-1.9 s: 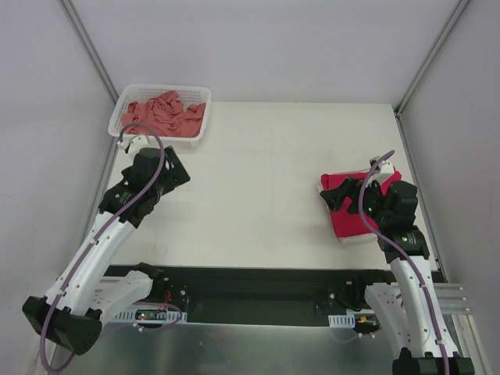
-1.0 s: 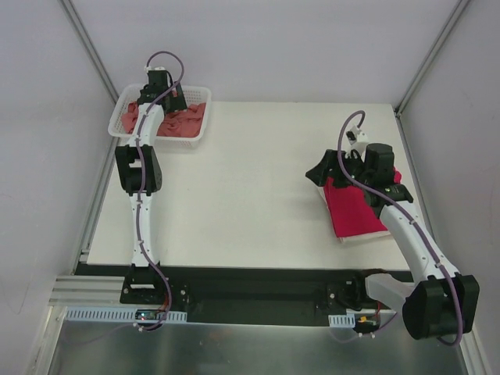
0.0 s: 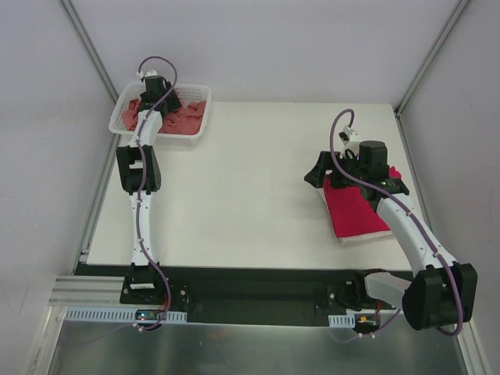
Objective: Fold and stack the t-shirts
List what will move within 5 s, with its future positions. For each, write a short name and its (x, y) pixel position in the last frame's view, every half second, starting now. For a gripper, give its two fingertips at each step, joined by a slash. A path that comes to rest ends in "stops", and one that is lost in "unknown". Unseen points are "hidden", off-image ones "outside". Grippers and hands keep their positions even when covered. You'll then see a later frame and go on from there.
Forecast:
salmon pink t-shirt: (165, 115) (166, 112) (190, 101) (208, 121) (239, 178) (244, 187) (244, 187) (244, 188) (243, 188) (234, 175) (247, 231)
robot's left gripper: (162, 109)/(176, 103) (168, 105)/(168, 105) (184, 45)/(185, 45) (186, 55)/(187, 55) (245, 148)/(265, 148) (189, 206)/(212, 195) (165, 224)/(182, 205) (181, 196)/(181, 195) (177, 193)/(178, 193) (143, 162)/(143, 161) (74, 183)/(74, 184)
robot's right gripper: (305, 177)/(326, 176) (305, 178)/(327, 177) (305, 185)/(326, 181) (313, 195)/(335, 188) (315, 197)/(338, 193) (299, 201)/(321, 197) (279, 174)/(304, 170) (272, 170)/(296, 167) (284, 168)/(284, 168) (302, 140)/(302, 140) (369, 142)/(370, 141)

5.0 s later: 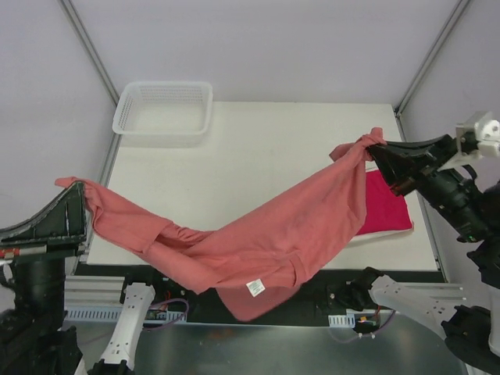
salmon pink t-shirt: (248, 236) (259, 136) (246, 183) (235, 210) (234, 213) (234, 211) (253, 206) (261, 197) stops
robot's left gripper: (78, 175)/(79, 175) (128, 77)/(128, 76) (114, 175)/(115, 175) (131, 211)/(150, 186) (176, 236)/(197, 218) (174, 221)/(197, 207) (226, 179)/(249, 172) (242, 154)/(264, 152) (235, 149)/(260, 148) (192, 236)/(215, 225) (206, 232)/(220, 223)
robot's right gripper: (365, 139)/(366, 138) (338, 71)/(338, 71) (318, 197)/(322, 197) (291, 210)/(317, 205) (260, 190)/(283, 185) (267, 220)/(289, 216) (244, 244)/(264, 236) (251, 235)/(271, 228) (266, 232)/(288, 222) (241, 253)/(258, 237) (245, 252)/(249, 249)

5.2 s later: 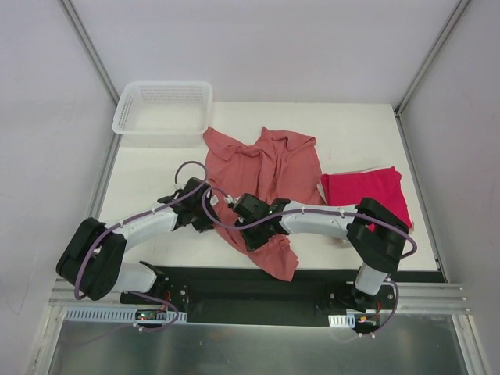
salmon pink t-shirt: (262, 194) (261, 192) (256, 189) (255, 187) (255, 187) (255, 187) (246, 192) (238, 197) (238, 198) (240, 197) (244, 196)
robot's left gripper: (215, 226)/(220, 222) (208, 204)/(209, 203) (187, 182)/(187, 181) (181, 186)/(206, 176) (187, 238)/(205, 224) (212, 224)/(213, 223) (165, 210)/(165, 210) (144, 225)/(145, 224) (156, 235)/(157, 234) (175, 226)/(176, 225) (182, 247)/(207, 235)
robot's right gripper: (248, 250)/(249, 249) (244, 237)/(244, 237) (245, 203)/(246, 202) (266, 199)/(290, 193) (303, 194)/(331, 195) (309, 200)/(337, 201) (305, 210)/(333, 210) (288, 225)/(314, 225) (276, 252)/(296, 247) (294, 244)/(295, 244) (323, 228)/(324, 228)

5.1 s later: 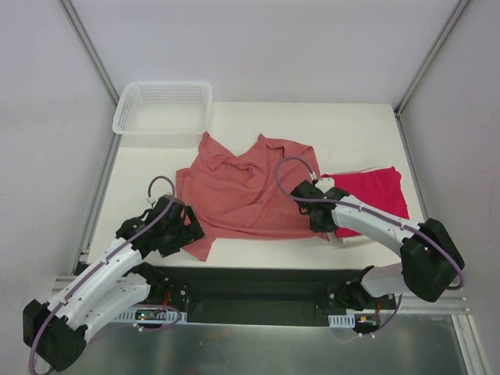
salmon pink t-shirt: (245, 195) (245, 195) (245, 195) (245, 195) (235, 184) (212, 194) (207, 213) (224, 212) (229, 212) (229, 212) (233, 214)
robot's left gripper: (179, 248)/(204, 235) (170, 249)/(194, 234) (193, 266)/(211, 255) (187, 250)/(197, 242) (176, 207)/(177, 206) (89, 145)/(89, 145) (127, 92)/(128, 91) (193, 145)/(220, 143) (186, 188)/(214, 183) (183, 219)/(209, 210) (176, 207)/(201, 196)
robot's right gripper: (324, 228)/(325, 228) (327, 227)/(328, 227) (326, 227)/(327, 227) (325, 228)/(325, 228) (317, 212)/(317, 212) (347, 168)/(347, 168) (343, 148)/(344, 148) (293, 164)/(319, 160) (275, 193)/(300, 186) (269, 218)/(292, 212) (285, 222)/(310, 219)

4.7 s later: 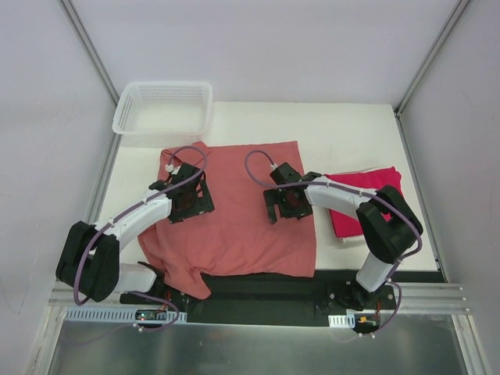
salmon pink t-shirt: (230, 213) (235, 215) (237, 217) (237, 219) stops
robot's left gripper: (182, 218)/(208, 209) (176, 200)/(200, 189) (166, 191)/(175, 187) (139, 197)/(153, 186) (173, 177)/(195, 163) (209, 170)/(224, 162) (219, 160)/(219, 160) (192, 138)/(193, 137) (193, 136)/(196, 134) (185, 159)/(208, 151) (188, 209)/(212, 200)
robot's right gripper: (273, 222)/(297, 217) (288, 223)/(313, 221) (291, 225)/(316, 224) (297, 230)/(323, 230) (300, 234)/(326, 234) (300, 235)/(326, 234) (300, 235)/(326, 234) (300, 235)/(326, 233) (302, 236)/(329, 233) (302, 230)/(328, 227) (292, 228)/(317, 224)

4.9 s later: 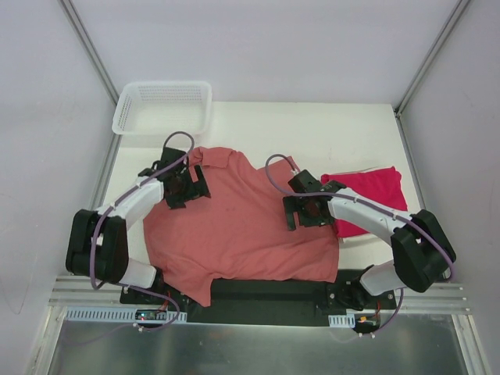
salmon pink t-shirt: (234, 223) (236, 216) (236, 206) (235, 202) (235, 201) (237, 197) stops
robot's left gripper: (186, 204)/(210, 195) (190, 214)/(213, 204) (191, 189)/(213, 177) (188, 194)/(210, 182) (185, 221)/(208, 209) (177, 203)/(199, 189) (173, 199)/(195, 185) (168, 220)/(188, 201) (163, 260)/(177, 242) (159, 266)/(169, 252) (165, 254)/(165, 254)
robot's right gripper: (293, 228)/(318, 224) (286, 222)/(311, 219) (286, 194)/(310, 194) (282, 189)/(307, 188) (281, 223)/(306, 220) (282, 219)/(306, 216) (280, 208)/(305, 203) (289, 218)/(315, 215) (291, 230)/(316, 227) stops

